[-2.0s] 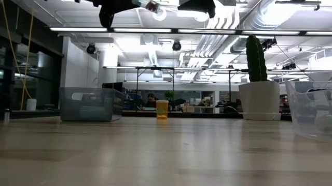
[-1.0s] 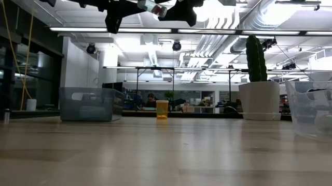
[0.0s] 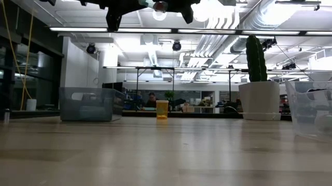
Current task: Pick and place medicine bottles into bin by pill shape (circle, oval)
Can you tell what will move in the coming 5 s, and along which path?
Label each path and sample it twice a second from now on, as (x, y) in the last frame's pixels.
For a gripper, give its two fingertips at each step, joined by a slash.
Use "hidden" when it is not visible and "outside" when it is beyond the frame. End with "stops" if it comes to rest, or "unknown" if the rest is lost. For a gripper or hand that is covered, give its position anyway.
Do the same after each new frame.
robot's left gripper: (148, 5)/outside (148, 5)/outside (147, 0)/outside outside outside outside outside outside outside outside (117, 3)/outside
robot's right gripper: (153, 1)/(154, 8) (153, 2)/(155, 9) (158, 4)/(159, 10) outside outside outside outside outside outside (227, 1)/(229, 23) (186, 11)/(190, 25)

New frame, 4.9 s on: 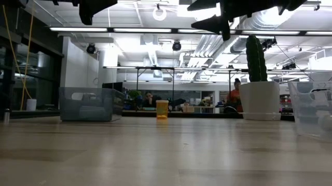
orange pill bottle: (162, 110) (162, 110) (162, 110) (162, 110) (162, 110) (171, 102) (182, 92) (195, 59) (192, 6) (197, 0) (206, 0)
robot's right gripper: (186, 9)/(190, 25) (187, 19)/(192, 32) (162, 56)/(172, 64) (150, 92)/(164, 94) (153, 104)/(168, 105) (157, 104)/(167, 105) (172, 87)/(177, 85) (196, 62)/(200, 64) outside outside outside/(265, 8)

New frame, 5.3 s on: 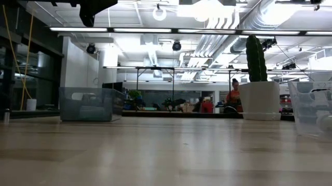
robot's left gripper: (118, 1)/outside (118, 1)/outside (118, 3)/outside (118, 3)/outside (117, 4)/outside (118, 4)/outside (118, 2)/outside (118, 2)/outside outside outside (83, 21)/(83, 21)
robot's right gripper: outside outside outside outside outside outside (252, 36)/(256, 52) (199, 1)/(199, 16) outside/(198, 6) stops

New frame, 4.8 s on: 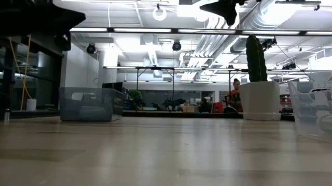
robot's left gripper: (86, 16)/(86, 16) (81, 37)/(81, 37) (81, 40)/(81, 40) stops
robot's right gripper: outside/(199, 8) outside/(199, 11) (219, 15)/(219, 23) (257, 28)/(256, 28) (258, 46)/(258, 46) stops

